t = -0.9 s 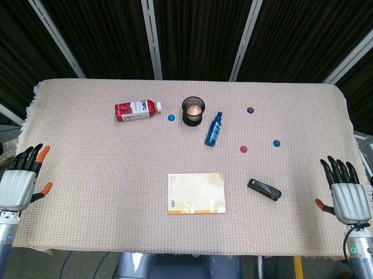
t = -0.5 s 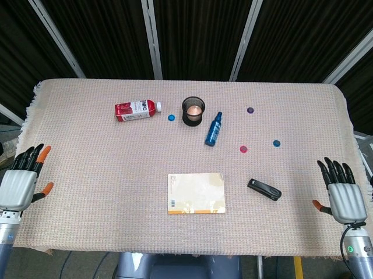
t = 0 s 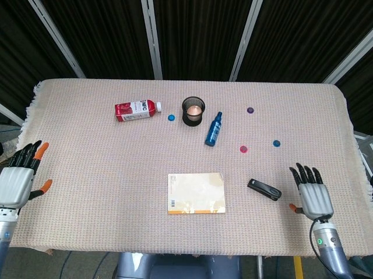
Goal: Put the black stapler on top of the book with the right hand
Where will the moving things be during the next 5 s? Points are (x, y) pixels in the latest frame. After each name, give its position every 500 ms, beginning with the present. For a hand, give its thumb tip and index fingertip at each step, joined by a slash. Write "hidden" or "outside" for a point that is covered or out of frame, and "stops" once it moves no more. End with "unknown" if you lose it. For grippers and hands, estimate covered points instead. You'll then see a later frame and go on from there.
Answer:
black stapler: (265, 189) (265, 189) (265, 190) (264, 190) (259, 192) (241, 199) (213, 204) (204, 201) (202, 198) stops
right robot hand: (290, 205)/(290, 167) (273, 204)/(270, 174) (269, 201)/(268, 177) (269, 199)/(269, 177) (266, 201)/(265, 178) (249, 209)/(245, 184) (223, 213)/(215, 188) (213, 208)/(205, 184) (212, 204)/(201, 174) (229, 198)/(219, 162) (256, 193)/(249, 155)

